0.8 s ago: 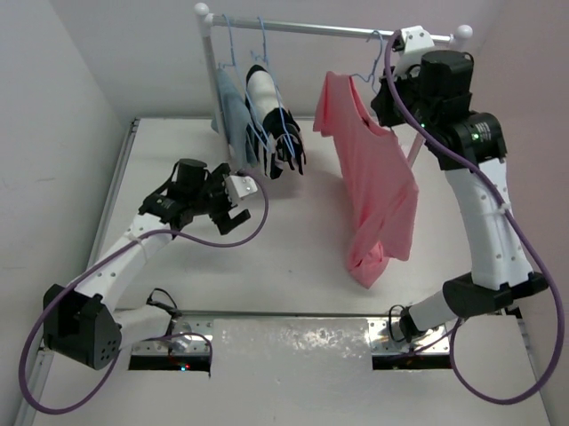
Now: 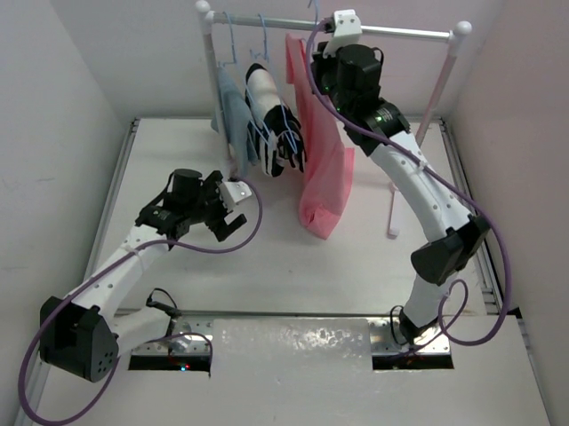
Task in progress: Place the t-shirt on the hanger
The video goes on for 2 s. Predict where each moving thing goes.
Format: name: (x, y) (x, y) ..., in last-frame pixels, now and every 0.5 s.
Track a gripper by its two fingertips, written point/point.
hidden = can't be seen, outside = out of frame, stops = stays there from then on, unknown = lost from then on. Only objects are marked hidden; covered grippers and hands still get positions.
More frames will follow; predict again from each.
pink t-shirt: (322, 142) (316, 150) stops
light blue wire hanger: (318, 67) (305, 83) (304, 90) stops
robot's left gripper: (224, 195)/(240, 225) (223, 195)/(239, 225) (222, 196)/(239, 226) (208, 204)/(233, 226) (174, 218)/(205, 230)
robot's right gripper: (315, 63)/(316, 63) (301, 84)/(312, 82) (312, 97)/(351, 88) (408, 196)/(447, 202) (399, 255)/(430, 267)

